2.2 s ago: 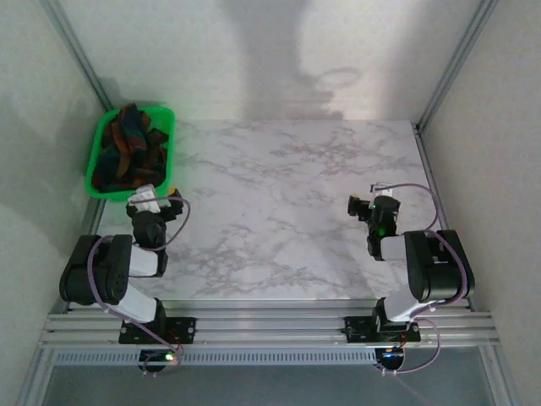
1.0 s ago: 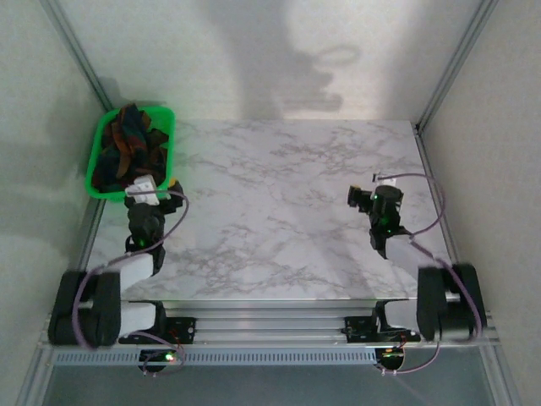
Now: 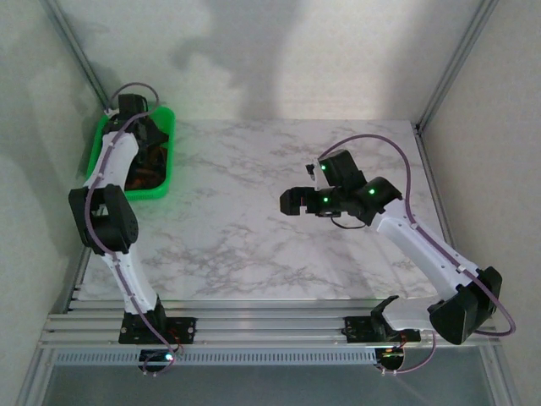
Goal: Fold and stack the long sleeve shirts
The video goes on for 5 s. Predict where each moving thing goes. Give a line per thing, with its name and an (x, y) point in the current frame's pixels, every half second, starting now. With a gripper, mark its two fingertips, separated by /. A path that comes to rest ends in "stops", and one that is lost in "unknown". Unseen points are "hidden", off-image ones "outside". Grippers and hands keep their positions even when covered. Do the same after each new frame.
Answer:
plaid long sleeve shirt: (130, 151) (134, 147) (176, 100) (277, 96) (282, 203) (278, 223) (278, 223) (280, 223) (280, 222) (281, 220) (258, 199)
robot's left gripper: (123, 150)/(149, 135) (135, 154)/(139, 152) (145, 5)/(145, 5) outside (240, 175)/(265, 164) (209, 207)/(233, 192) (209, 217)/(230, 198) (208, 217)/(214, 212) (211, 170)/(211, 170) (188, 142)/(188, 142) (152, 122)/(152, 122)
robot's right gripper: (284, 206)/(312, 207) (290, 208)/(319, 210) (306, 197)/(336, 202) (319, 184)/(347, 194) (347, 206)/(376, 219) (324, 227)/(351, 231) (332, 251)/(352, 255) (355, 240)/(355, 240) (348, 219)/(367, 230) (345, 258)/(362, 266) (355, 232)/(355, 232)

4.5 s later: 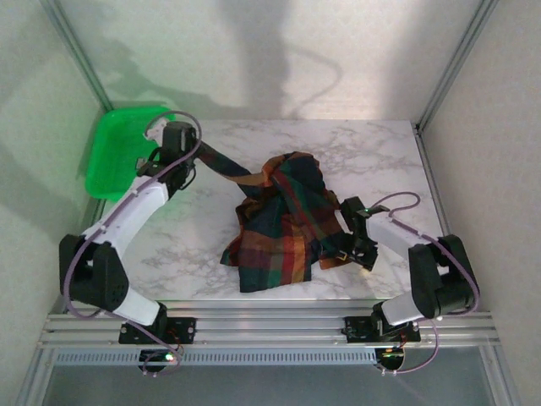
plaid long sleeve shirt: (281, 220) (258, 199) (235, 178) (222, 160) (263, 183) (273, 212) (264, 224) (264, 224) (265, 220) (271, 220) (278, 230)
robot's left gripper: (187, 142)/(187, 142) (151, 121)/(151, 121) (82, 29)/(82, 29) outside outside (197, 16)/(204, 12) (249, 207)/(275, 198) (265, 271)/(285, 261) (255, 265)/(273, 256) (195, 249)/(215, 239) (212, 263)/(236, 248)
robot's right gripper: (345, 258)/(362, 266) (355, 231)/(355, 231) (419, 103)/(419, 103) (448, 69)/(448, 70) (463, 64)/(463, 64) (443, 123)/(443, 123) (397, 189)/(416, 207) (320, 189)/(343, 189) (316, 200)/(330, 201) (342, 211)/(354, 217) (342, 169)/(362, 178)

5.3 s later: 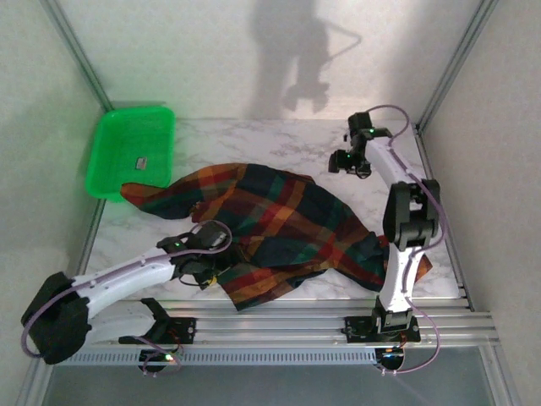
plaid long sleeve shirt: (278, 231) (281, 229) (284, 228) (287, 227) (291, 219) (292, 216) (292, 217) stops
robot's left gripper: (216, 277)/(240, 261) (231, 275)/(242, 266) (238, 270)/(242, 267) (230, 264)/(230, 264) (206, 244)/(206, 244) (196, 216)/(215, 199) (195, 266)/(216, 250) (189, 264)/(190, 263) (202, 193)/(222, 179) (226, 190)/(242, 187) (224, 191)/(239, 189)
robot's right gripper: (334, 170)/(353, 173) (304, 178)/(321, 178) (299, 181)/(315, 181) (332, 179)/(333, 180) (370, 175)/(371, 176) (367, 180)/(382, 193) (337, 255)/(353, 264) (336, 267)/(340, 270) (324, 193)/(345, 202) (310, 162)/(328, 159) (308, 164)/(324, 161)

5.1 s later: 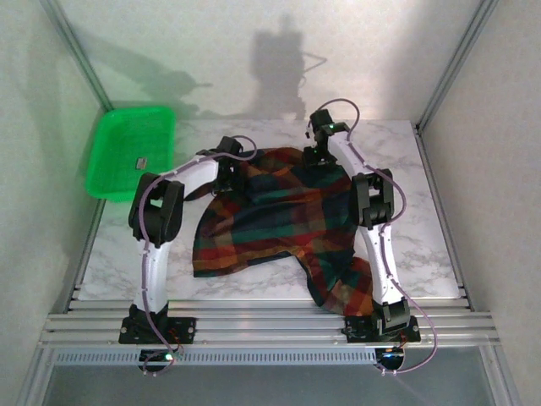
plaid long sleeve shirt: (292, 220) (286, 220) (280, 218) (285, 219) (286, 218) (290, 218) (295, 211) (300, 205) (302, 203) (299, 204) (289, 206)
robot's left gripper: (225, 189)/(238, 188) (206, 188)/(206, 188) (224, 186)/(224, 186) (242, 188)/(242, 188) (244, 187)/(244, 187) (238, 191)/(238, 191) (211, 188)/(211, 188) (196, 164)/(203, 161) (223, 195)/(246, 181) (220, 238)/(242, 222) (187, 233)/(209, 213)
robot's right gripper: (310, 164)/(322, 162) (341, 160)/(341, 160) (312, 140)/(325, 142) (307, 150)/(321, 149) (302, 161)/(317, 159) (324, 161)/(325, 161) (358, 148)/(358, 148) (356, 134)/(362, 138) (361, 160)/(376, 170) (344, 259)/(357, 267) (328, 268)/(342, 276)

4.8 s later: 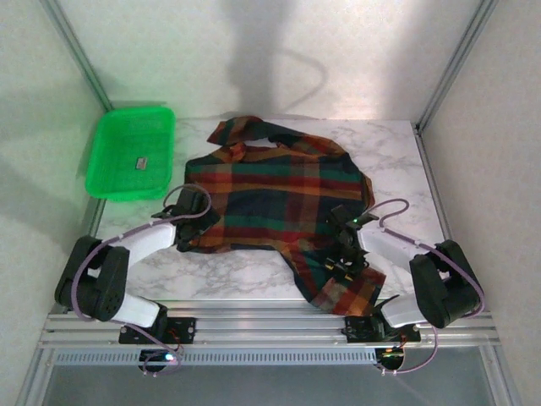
plaid long sleeve shirt: (290, 206) (288, 206) (287, 208) (287, 208) (287, 208) (287, 208) (287, 208) (287, 208) (286, 204) (284, 200) (283, 195)
robot's left gripper: (191, 235)/(212, 217) (184, 227)/(206, 206) (181, 254)/(202, 232) (182, 250)/(200, 227) (178, 246)/(191, 224) (178, 251)/(191, 231) (181, 252)/(190, 240) (188, 244)/(188, 244) (186, 241)/(186, 241) (180, 228)/(180, 228) (180, 206)/(180, 206)
robot's right gripper: (333, 268)/(346, 275) (331, 238)/(347, 249) (332, 280)/(339, 284) (332, 253)/(346, 263) (332, 244)/(343, 251) (331, 248)/(341, 255) (329, 248)/(339, 255) (328, 254)/(338, 261) (334, 259)/(334, 259) (342, 247)/(342, 247) (346, 225)/(346, 225)

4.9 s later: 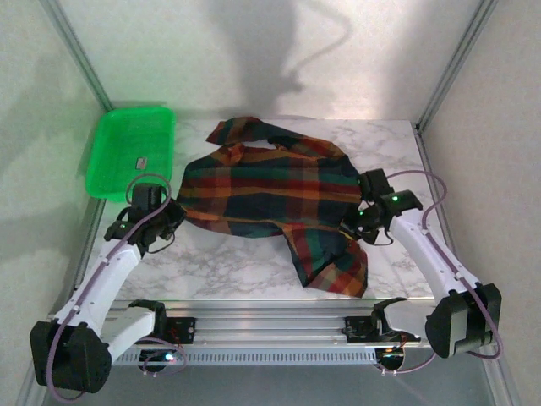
robot's left gripper: (181, 212)/(181, 212) (175, 188)/(175, 188) (174, 199)/(174, 199) (188, 255)/(188, 255) (194, 251)/(194, 251) (198, 239)/(198, 239) (199, 227)/(199, 227) (180, 226)/(195, 215) (202, 192)/(228, 176) (236, 212)/(263, 204) (235, 222)/(260, 210)
robot's right gripper: (343, 231)/(343, 231) (354, 212)/(354, 212) (354, 218)/(354, 218) (363, 256)/(363, 256) (363, 252)/(363, 252) (362, 239)/(362, 239) (359, 228)/(359, 228) (359, 215)/(368, 220) (372, 215)/(393, 229) (356, 268)/(371, 282) (358, 258)/(358, 258)

